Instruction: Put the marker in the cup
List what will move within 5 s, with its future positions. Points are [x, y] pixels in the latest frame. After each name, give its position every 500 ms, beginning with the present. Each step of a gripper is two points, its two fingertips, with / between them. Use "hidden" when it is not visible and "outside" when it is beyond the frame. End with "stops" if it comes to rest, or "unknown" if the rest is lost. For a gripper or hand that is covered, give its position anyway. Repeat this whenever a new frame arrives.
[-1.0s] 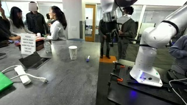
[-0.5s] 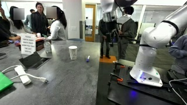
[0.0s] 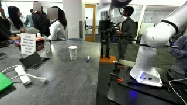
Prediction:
white marker with blue cap: [88, 59] [88, 59] [88, 59] [88, 59] [88, 59] [88, 59] [88, 59] [87, 57] [86, 53] [85, 49] [81, 43]
gripper: [111, 41]/[105, 44] [102, 43]/[94, 44] [96, 48]/[88, 48] [96, 49]/[88, 48] [96, 49]/[88, 49] [93, 52]/[86, 52] [92, 55]/[86, 55] [91, 57]/[87, 57] [88, 56]/[87, 56] [86, 47]/[85, 47] [82, 39]/[81, 39]

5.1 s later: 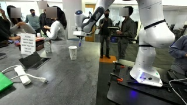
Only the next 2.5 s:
white marker with blue cap: [80, 43] [75, 42] [73, 43] [72, 45] hidden hidden
gripper: [81, 39]/[80, 39] [76, 37]/[75, 37] [72, 38]/[71, 38] [72, 40]/[71, 40] [74, 40]/[69, 40] [78, 39]/[70, 39]

